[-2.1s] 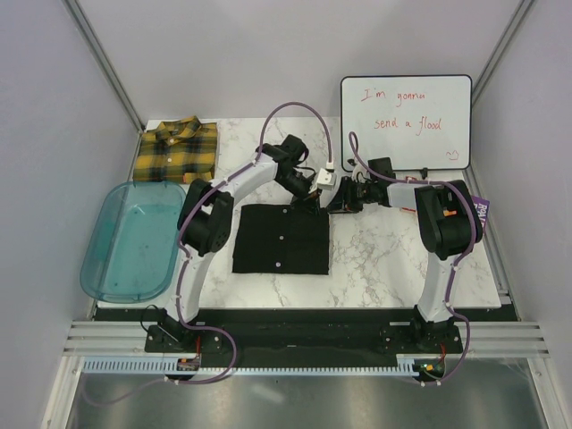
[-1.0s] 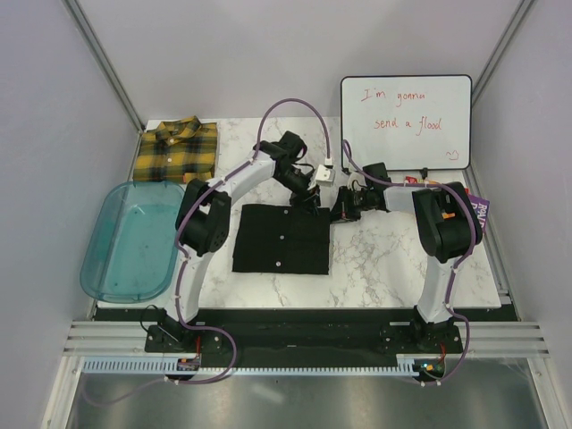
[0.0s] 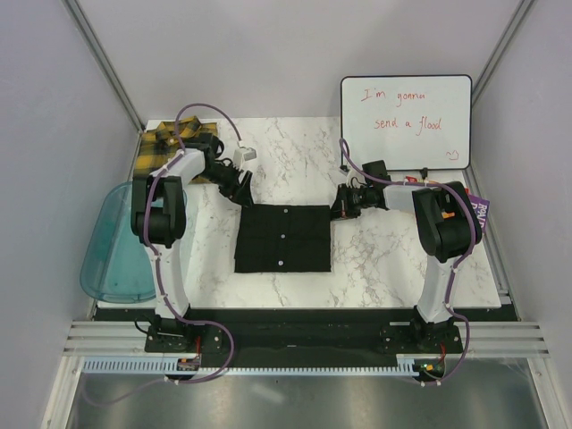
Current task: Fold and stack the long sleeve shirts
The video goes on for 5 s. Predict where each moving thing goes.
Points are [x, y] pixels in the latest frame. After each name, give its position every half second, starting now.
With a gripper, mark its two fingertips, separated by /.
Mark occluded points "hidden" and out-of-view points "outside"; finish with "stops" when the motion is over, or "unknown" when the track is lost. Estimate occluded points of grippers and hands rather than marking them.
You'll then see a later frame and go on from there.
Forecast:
black long sleeve shirt: [283, 239] [283, 239] [283, 239] [283, 238] [284, 231] [285, 230] [285, 231] [286, 232] [292, 233] [307, 235] [313, 236]
robot's left gripper: [246, 200]/[254, 206] [249, 208]/[249, 208] [249, 209]/[249, 209] [248, 208]/[248, 208] [247, 193]/[252, 196] [245, 192]/[257, 197] [275, 253]/[284, 249] [266, 250]/[273, 246] [266, 209]/[274, 202] [281, 260]/[291, 253] [252, 226]/[263, 219]
robot's right gripper: [326, 219]/[326, 219] [326, 219]/[326, 219] [327, 219]/[327, 219] [327, 219]/[327, 219] [325, 209]/[326, 209] [338, 180]/[352, 177] [300, 248]/[309, 250] [314, 244]/[323, 247] [298, 203]/[309, 203] [278, 200]/[290, 192] [288, 195]/[292, 190]

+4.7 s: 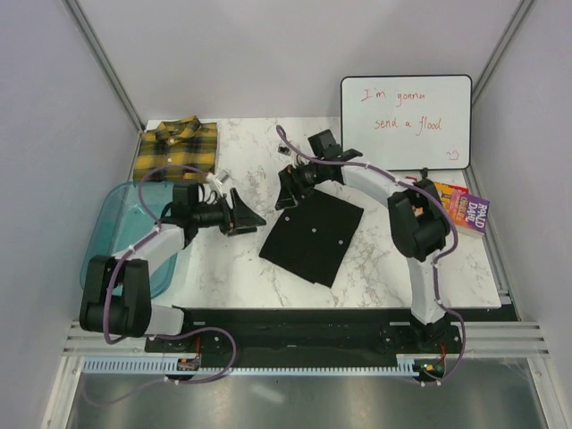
black long sleeve shirt: [313, 236] [313, 236] [320, 244] [326, 252] [319, 243] [314, 238] [307, 238] hidden hidden [275, 207] [279, 219]
robot's left gripper: [258, 230]/[267, 224] [246, 226]/[257, 218] [242, 247]/[257, 237] [274, 255]/[285, 247] [276, 241]/[287, 233] [283, 228]/[291, 223] [290, 225]/[290, 225] [249, 193]/[249, 193] [258, 142]/[258, 142] [300, 227]/[303, 234] [288, 206]/[292, 212]
robot's right gripper: [277, 207]/[287, 196] [281, 219]/[284, 216] [298, 265]/[298, 259] [309, 245]/[312, 239] [300, 233]/[305, 230] [299, 230]/[303, 228] [301, 228]/[307, 225] [336, 208]/[343, 206] [343, 215]/[351, 213] [351, 223]/[360, 222] [348, 229]/[354, 229]

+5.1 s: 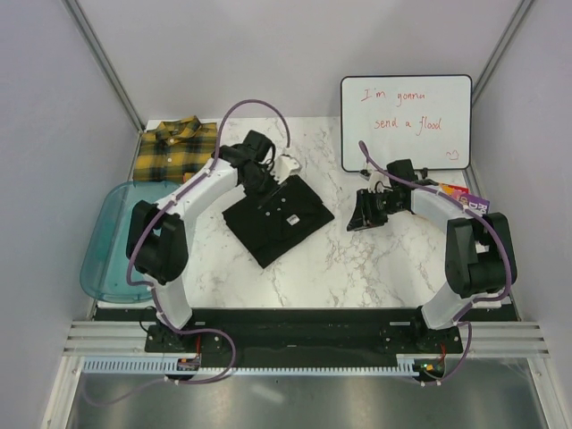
black long sleeve shirt: [278, 220] [290, 239] [290, 245] [270, 230] [277, 234] [285, 238] [292, 241] [291, 243] [289, 245] [289, 245] [288, 238]
robot's left gripper: [268, 207]/[271, 210] [304, 273]/[306, 279] [251, 200]/[264, 203] [240, 224]/[249, 223] [246, 235]/[249, 234] [281, 240]/[288, 241] [305, 202]/[312, 207] [309, 202]/[315, 207] [293, 207]/[300, 215] [295, 213]/[300, 220] [295, 205]/[295, 205]
robot's right gripper: [348, 229]/[353, 229] [348, 230]/[355, 230] [327, 242]/[331, 240] [285, 195]/[288, 191] [328, 205]/[331, 204] [337, 228]/[339, 228] [334, 217]/[335, 218] [329, 227]/[329, 227] [338, 228]/[339, 228] [339, 241]/[339, 241] [338, 244]/[338, 244]

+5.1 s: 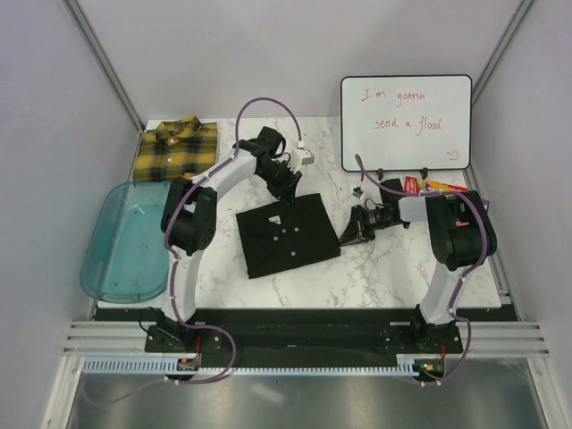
black long sleeve shirt: [288, 235] [288, 235] [288, 222] [288, 221] [288, 220] [288, 220] [289, 218] [291, 218] [299, 217] stops
robot's left gripper: [293, 202]/[294, 204] [265, 222]/[270, 224] [270, 218]/[275, 218] [253, 210]/[262, 210] [243, 188]/[250, 188] [252, 202]/[252, 202] [252, 200]/[257, 199] [254, 242]/[256, 240] [242, 212]/[258, 214] [213, 194]/[236, 190] [209, 203]/[232, 195]
robot's right gripper: [338, 244]/[338, 244] [345, 238]/[347, 238] [321, 233]/[322, 232] [310, 223]/[312, 222] [311, 235]/[312, 235] [314, 234]/[315, 234] [314, 222]/[317, 221] [318, 246]/[320, 246] [332, 226]/[335, 225] [263, 248]/[264, 243] [259, 259]/[262, 251]

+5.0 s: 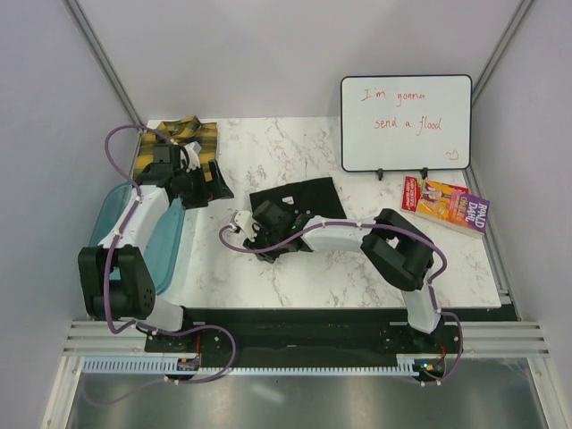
black long sleeve shirt: [299, 217] [299, 215] [301, 214] [299, 216] [291, 218] [267, 170] [236, 146] [218, 140] [206, 129] [198, 128] [188, 133]
robot's left gripper: [209, 203]/[232, 195] [225, 218]/[242, 207] [247, 225]/[262, 211] [261, 224]/[272, 208] [265, 209]/[265, 209] [250, 157]/[250, 157] [222, 125]/[222, 125] [209, 120]/[209, 120] [205, 109]/[205, 109] [199, 107]/[199, 107] [175, 111]/[175, 111]
robot's right gripper: [259, 258]/[262, 252] [260, 248]/[260, 248] [262, 241]/[262, 241] [251, 227]/[251, 227] [243, 221]/[244, 220] [284, 197]/[301, 188] [290, 208]/[306, 199] [291, 209]/[308, 199] stops

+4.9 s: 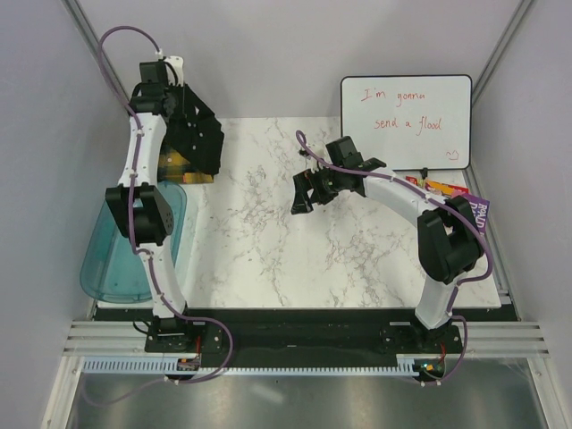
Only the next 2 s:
black long sleeve shirt: [189, 131] [184, 140] [182, 146] stops
robot's left gripper: [178, 110]/[178, 110] [162, 123]/[162, 123] [140, 127]/[165, 128] [148, 95]/[179, 101] [208, 186]/[232, 194]
robot's right gripper: [293, 212]/[309, 202] [293, 212]/[309, 202] [296, 211]/[313, 201] [351, 167]/[372, 162] [357, 208]/[378, 203]

